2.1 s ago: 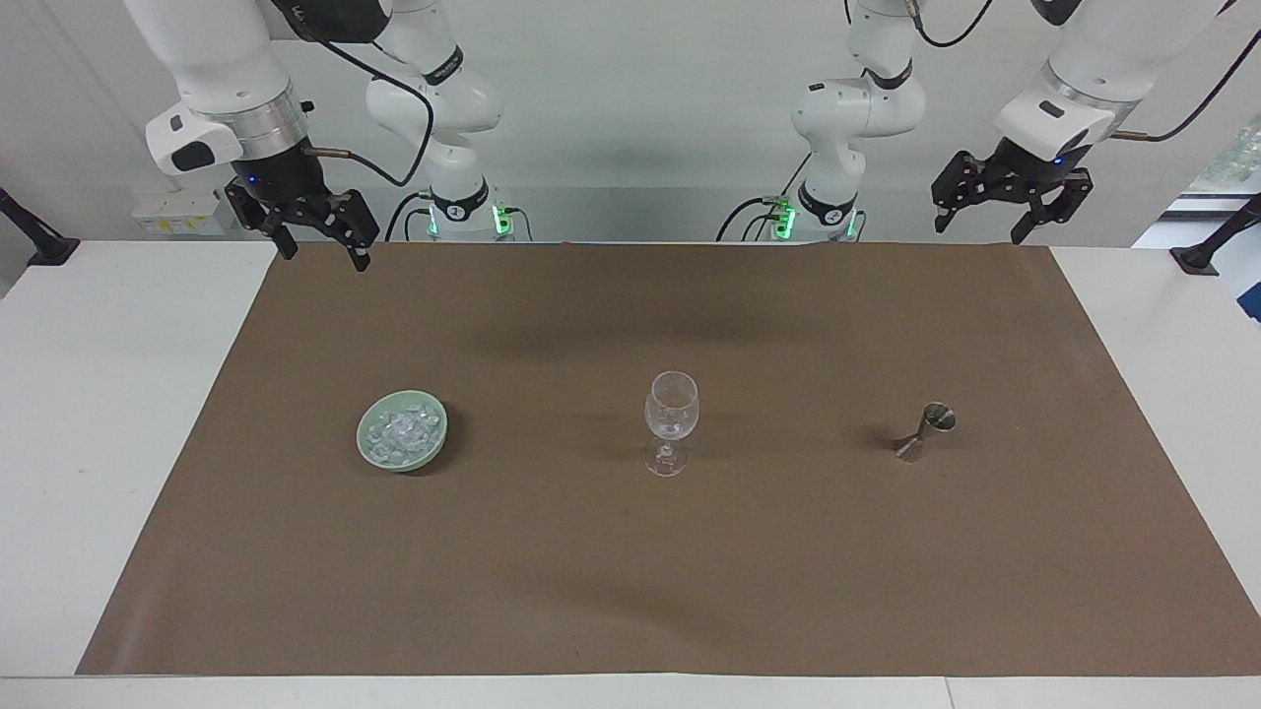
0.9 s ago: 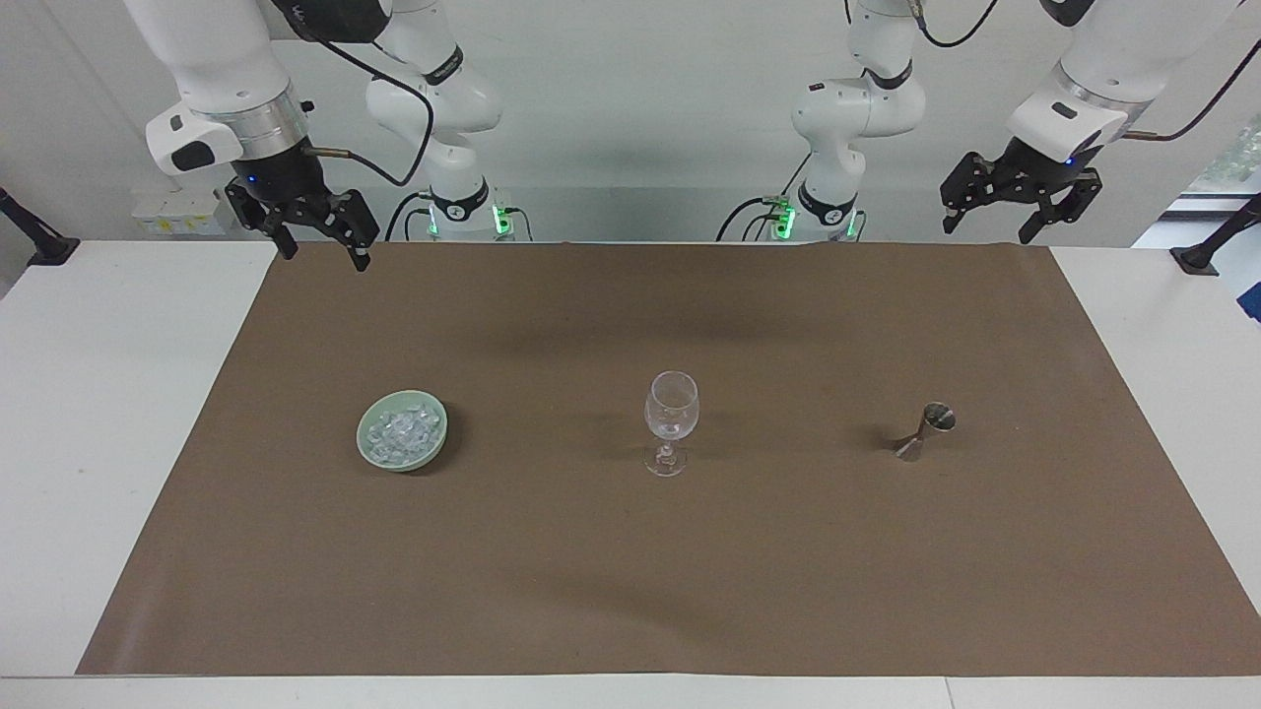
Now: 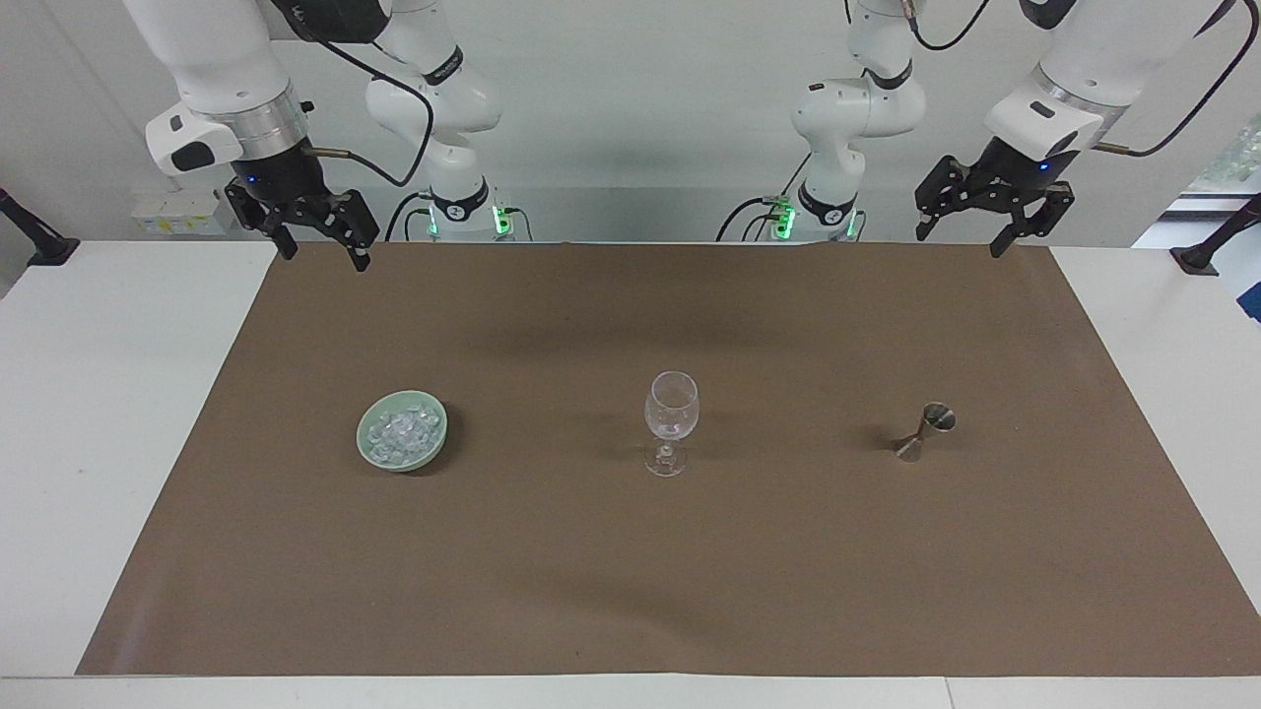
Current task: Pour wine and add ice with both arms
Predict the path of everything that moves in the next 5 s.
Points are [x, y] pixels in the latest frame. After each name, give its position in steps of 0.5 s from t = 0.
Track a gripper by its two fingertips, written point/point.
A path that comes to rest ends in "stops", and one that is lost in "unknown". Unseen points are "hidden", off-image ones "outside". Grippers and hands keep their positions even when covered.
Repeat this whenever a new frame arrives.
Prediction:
robot's left gripper: [924, 236]/[992, 251] [918, 238]/[986, 254] [919, 243]/[984, 254] [941, 246]/[1004, 252] [946, 266]/[984, 243] [952, 300]/[964, 261] [950, 322]/[950, 279] [947, 357]/[940, 309] [967, 372]/[951, 323] [1014, 390]/[984, 341] [992, 432]/[962, 382]

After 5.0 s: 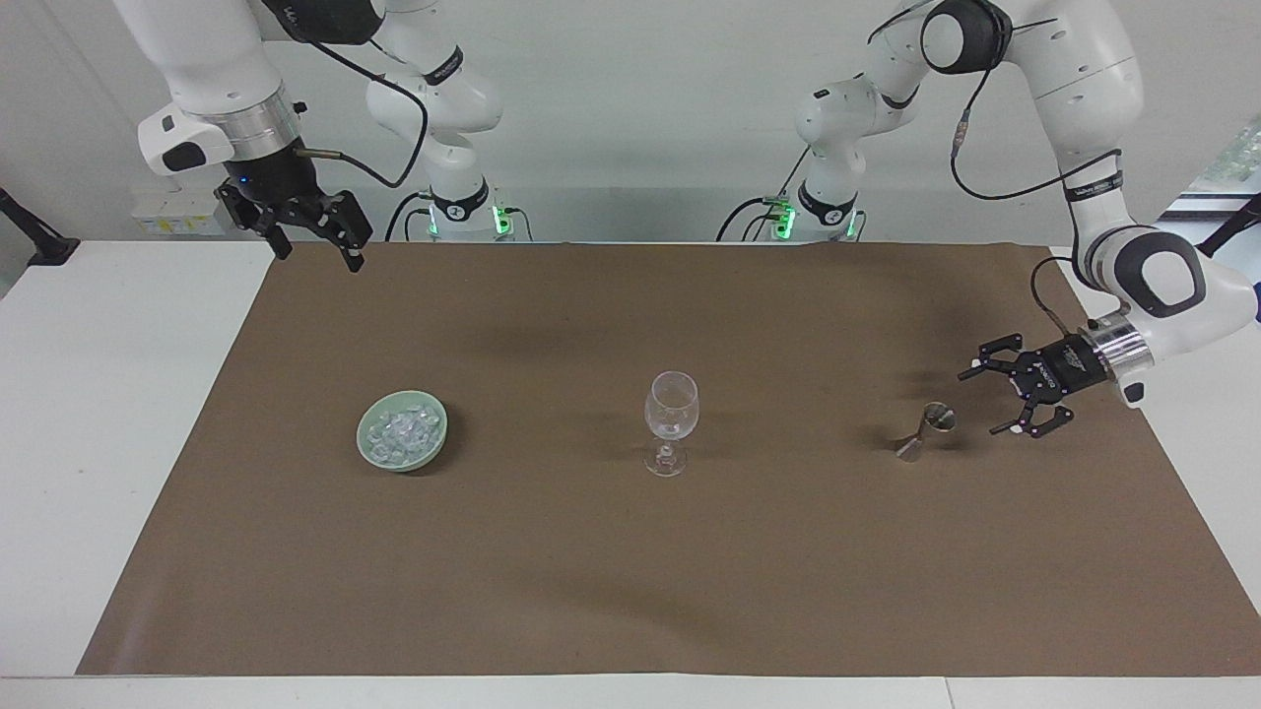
robot's left gripper: [993, 431]/[963, 381] [967, 442]/[940, 392] [948, 450]/[922, 402] [937, 455]/[912, 408] [929, 459]/[903, 412] [929, 459]/[903, 412] [927, 458]/[902, 413] [912, 446]/[903, 430] [910, 443]/[905, 433] [919, 441]/[914, 432] [922, 440]/[917, 430]

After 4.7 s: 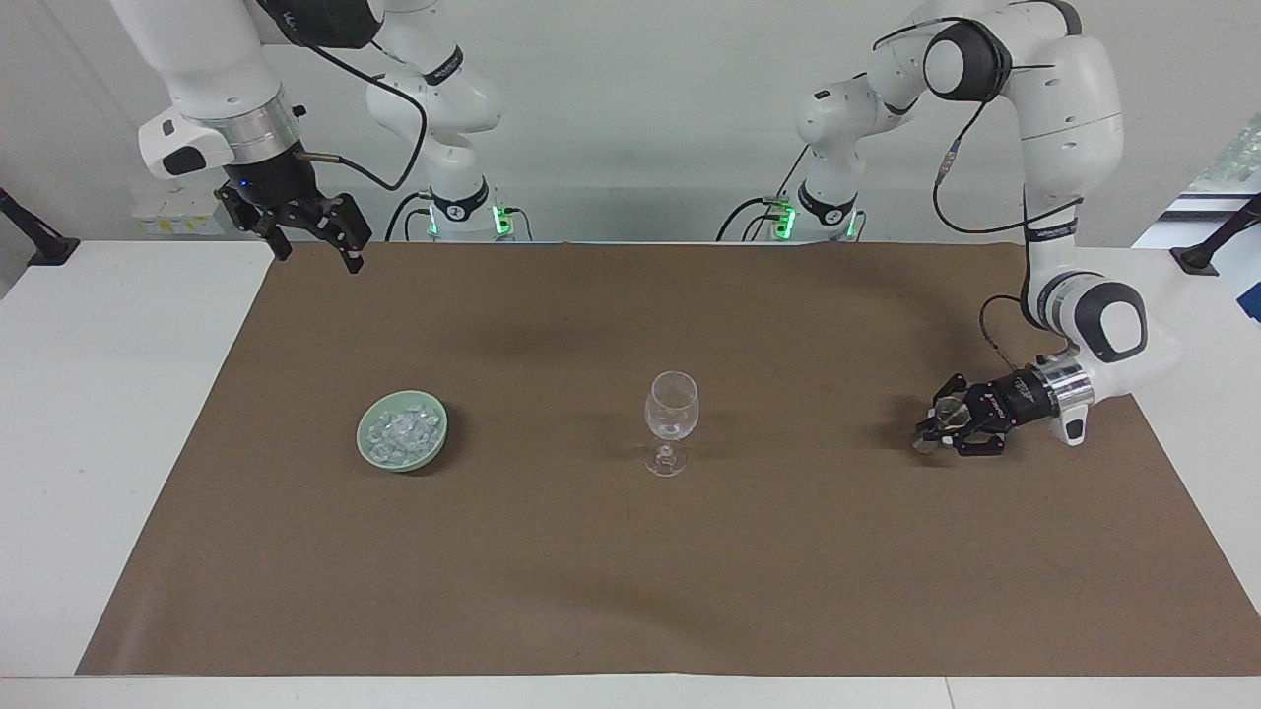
metal jigger: [938, 423] [941, 416] [936, 408] [911, 395] [864, 376] [809, 358] [761, 351] [748, 355] [736, 358] [727, 358] [721, 360]
robot's left gripper: [924, 441]/[919, 431] [926, 436]/[921, 425] [920, 424]/[914, 413] [900, 414]/[894, 402] [855, 395]/[850, 384] [793, 377]/[788, 366] [745, 374]/[740, 364] [726, 376]/[721, 366] [732, 383]/[727, 374] stops

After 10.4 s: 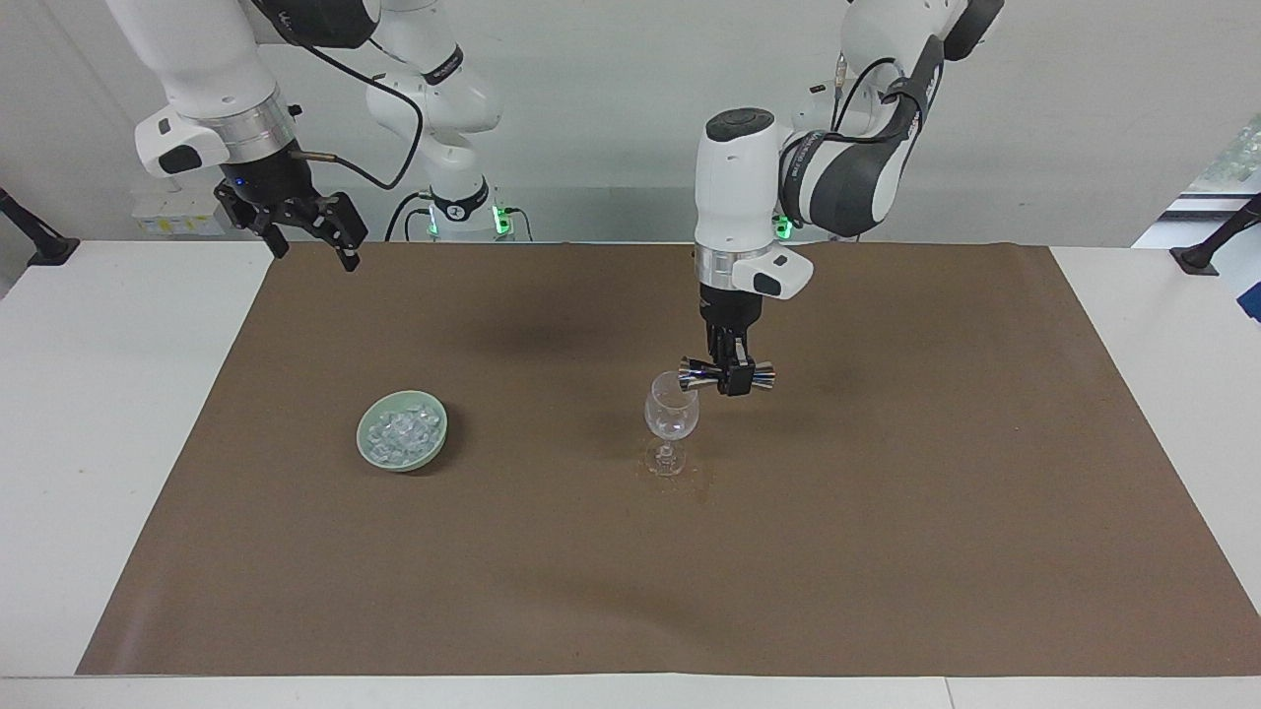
metal jigger: [727, 374] [757, 364] [833, 359] [882, 347] [889, 355] [900, 374] [922, 393] [929, 402] [926, 410] stops
robot's left gripper: [729, 399]/[727, 394] [753, 387]/[750, 381] [828, 383]/[826, 377] [865, 364]/[864, 359] [869, 370]/[869, 365] [881, 387]/[880, 382] [899, 401]/[898, 396] [903, 411]/[901, 406] [901, 419]/[898, 414] stops
robot's right gripper: [285, 252]/[351, 265] [285, 252]/[351, 265] [285, 252]/[351, 265] [285, 252]/[351, 265] [285, 252]/[351, 265] [286, 252]/[353, 265] [287, 252]/[353, 265] [299, 277]/[364, 289] [321, 324]/[383, 334] [345, 369]/[402, 378] [356, 390]/[412, 399]

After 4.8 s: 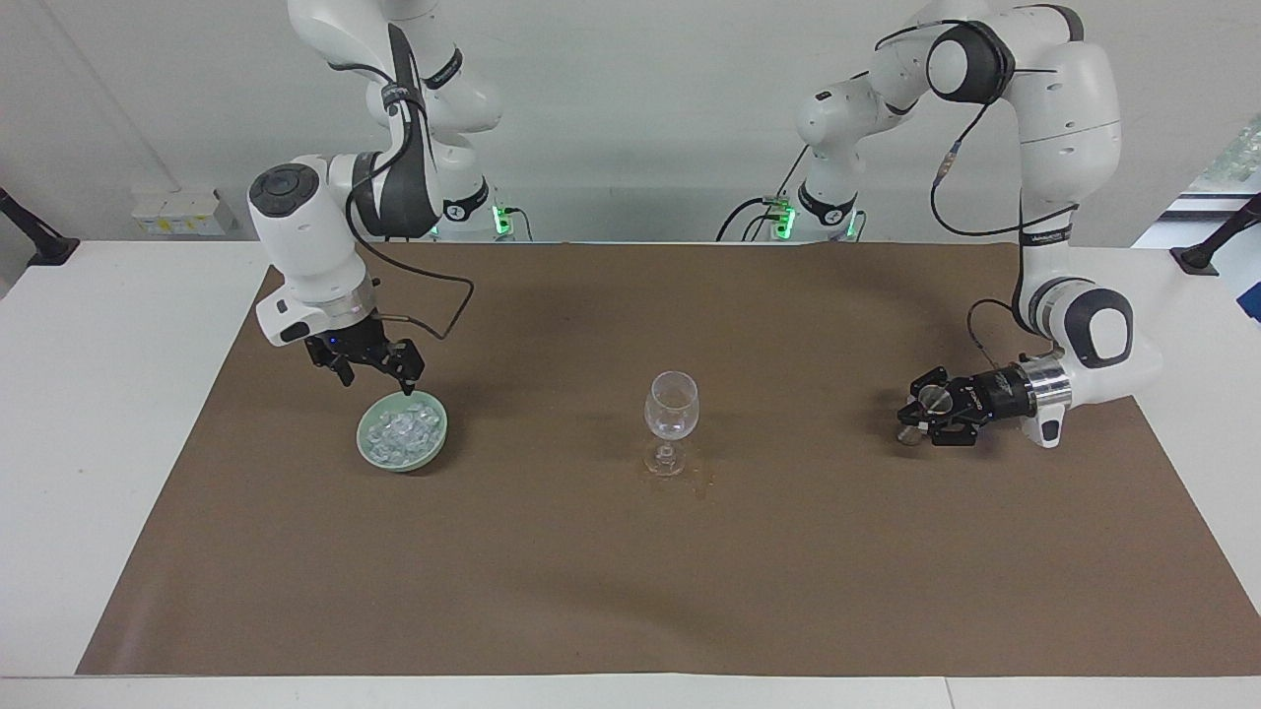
clear ice cube: [398, 423] [398, 423] [398, 423] [398, 423] [398, 423] [394, 425] [376, 412] [383, 360] [424, 334] [489, 308] [559, 299]
robot's left gripper: [900, 424]/[897, 418] [899, 424]/[897, 419] [897, 425]/[895, 420] [901, 433]/[892, 411] [914, 442]/[893, 397] [924, 438]/[909, 394] [963, 426]/[955, 386] [982, 410]/[990, 376] [1006, 353]/[1038, 338] [964, 294]/[1027, 288] [949, 230]/[1020, 230]
robot's right gripper: [352, 382]/[408, 391] [367, 402]/[421, 409] [376, 416]/[417, 421] [380, 420]/[416, 424] [389, 423]/[408, 425] [388, 425]/[405, 427] [371, 410]/[389, 412] [372, 359]/[392, 361] [413, 332]/[433, 335] [481, 307]/[501, 310] [542, 296]/[563, 299]

